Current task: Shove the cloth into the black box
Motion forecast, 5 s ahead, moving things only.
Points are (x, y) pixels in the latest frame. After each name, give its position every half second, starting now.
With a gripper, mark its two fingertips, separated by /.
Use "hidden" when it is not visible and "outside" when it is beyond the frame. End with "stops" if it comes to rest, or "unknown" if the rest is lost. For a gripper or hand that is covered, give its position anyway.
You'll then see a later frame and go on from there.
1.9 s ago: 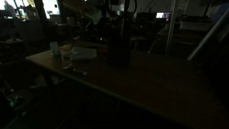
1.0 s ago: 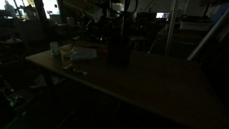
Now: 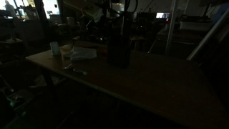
robot gripper: (89, 32)/(102, 37) (89, 32)/(102, 37) (89, 32)/(102, 37) (86, 31)/(99, 36) (83, 30)/(96, 35) (80, 34)/(93, 38) (77, 38)/(90, 40) (75, 42)/(87, 42) (76, 49)/(89, 49) (78, 53)/(88, 53) (80, 51)/(85, 51)

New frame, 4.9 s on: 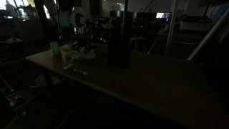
white cloth: (83, 54) (83, 52) (94, 44) (109, 37) (120, 40) (119, 44) (114, 46) (110, 47) (109, 47) (109, 47) (109, 45)
black box: (119, 52) (119, 52) (119, 52) (119, 52) (119, 52) (118, 53) (116, 53) (115, 53) (113, 52) stops
robot gripper: (79, 52)/(85, 52) (81, 48)/(84, 48) (94, 36)/(96, 36) (110, 28)/(112, 28) (122, 32)/(124, 31) (122, 38)/(124, 37) (118, 40)/(120, 40) (114, 43)/(117, 43) (111, 46)/(113, 47) (111, 47)/(113, 48) (109, 39)/(118, 41)

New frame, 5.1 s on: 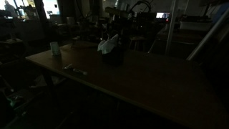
robot gripper: (108, 38)/(119, 40) (108, 29)/(121, 31) (107, 31)/(121, 32) (106, 34)/(120, 35) (107, 37)/(118, 38) (108, 41)/(117, 42) (109, 44)/(115, 46) (110, 46)/(113, 47) (111, 43)/(114, 44) (111, 38)/(114, 39) (111, 35)/(114, 36)

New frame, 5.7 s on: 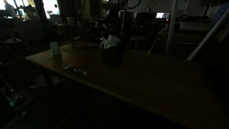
white cloth: (111, 43) (111, 43) (110, 43) (108, 44) (109, 44) (109, 46) stops
robot gripper: (111, 32)/(113, 32) (111, 36)/(114, 36) (107, 36)/(110, 36) (106, 39)/(109, 39) (106, 40)/(108, 41) (106, 43)/(108, 44) (106, 44)/(108, 45) (106, 42)/(108, 43) (109, 28)/(111, 28) (100, 26)/(103, 26) (100, 35)/(103, 35)

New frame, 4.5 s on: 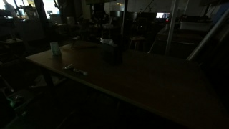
robot gripper: (100, 25)/(103, 25) (100, 35)/(103, 35) (103, 40)/(106, 40) (105, 39)/(108, 39) (107, 37)/(110, 37) (106, 37)/(108, 37) (103, 38)/(105, 38) (103, 41)/(106, 41) (106, 41)/(109, 41) (110, 41)/(112, 41) (112, 41)/(115, 41)

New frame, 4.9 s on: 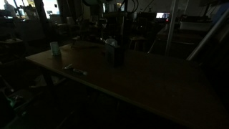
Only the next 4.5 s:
white cloth: (112, 47) (113, 47) (113, 47) (113, 48) (112, 49) (112, 50) (111, 52) (111, 54) (111, 56) (112, 57)
black box: (114, 53) (115, 54) (115, 54) (115, 55) (115, 56) (113, 57) stops
robot gripper: (112, 40)/(115, 40) (113, 41)/(116, 41) (113, 41)/(116, 41) (113, 41)/(116, 41) (113, 43)/(115, 43) (111, 45)/(114, 45) (110, 48)/(112, 48) (108, 51)/(111, 51) (108, 54)/(111, 54) (109, 55)/(111, 56)

